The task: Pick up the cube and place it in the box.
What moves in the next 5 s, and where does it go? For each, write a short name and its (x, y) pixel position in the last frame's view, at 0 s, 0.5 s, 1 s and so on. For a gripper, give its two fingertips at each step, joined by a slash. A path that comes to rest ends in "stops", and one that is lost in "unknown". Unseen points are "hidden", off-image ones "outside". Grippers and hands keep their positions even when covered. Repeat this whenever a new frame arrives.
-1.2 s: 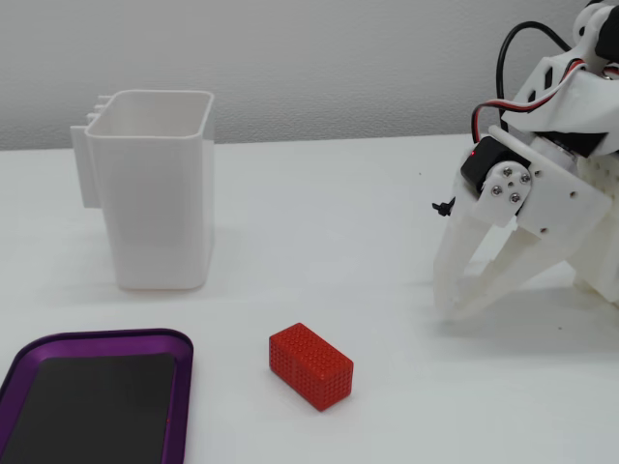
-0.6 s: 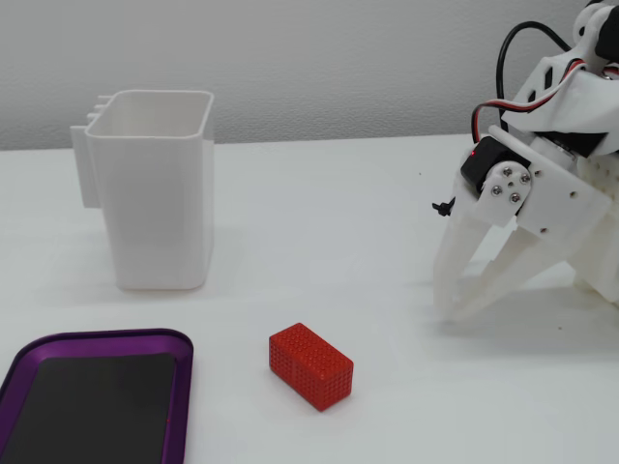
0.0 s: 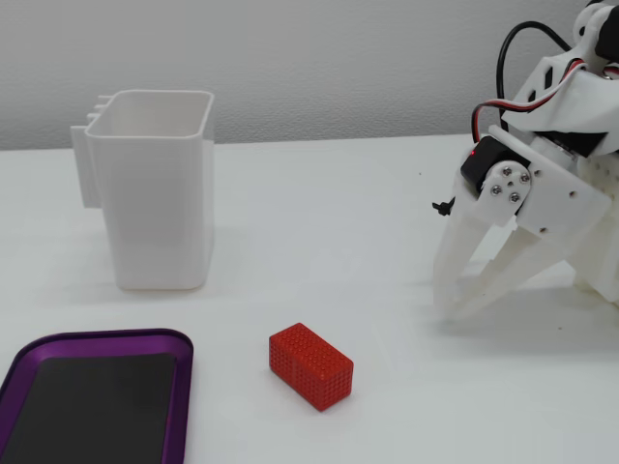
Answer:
red block: (310, 365) (310, 365) (310, 365) (310, 365) (310, 365) (310, 365) (296, 262) (279, 134) (223, 118) (143, 179) (124, 231)
white robot gripper: (442, 311)/(453, 318) (391, 311)/(427, 308) (341, 310)/(402, 297) (290, 309)/(377, 287) (255, 325)/(344, 303) (271, 380)/(352, 349) (260, 277)/(339, 262) (240, 133)/(319, 141) (183, 111)/(258, 137) (102, 170)/(168, 212) (78, 223)/(152, 262)

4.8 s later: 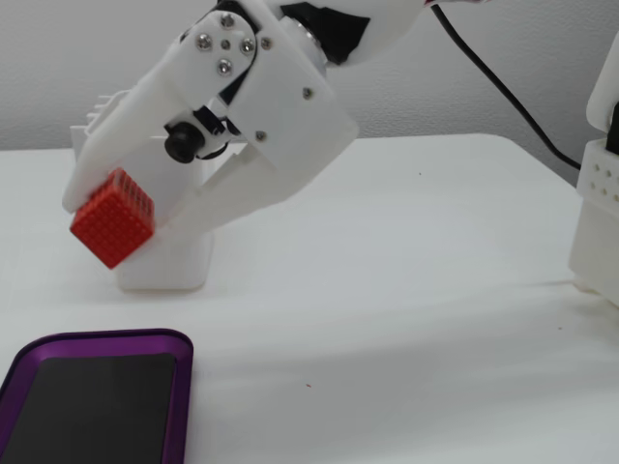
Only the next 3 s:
red block: (113, 218) (122, 274) (73, 397) stops
white robot gripper: (69, 208)/(141, 251) (92, 240)/(166, 277) (141, 214)/(209, 263) (297, 42)/(354, 111) (358, 96)/(399, 151) (395, 205)/(420, 239) (431, 315)/(440, 327)

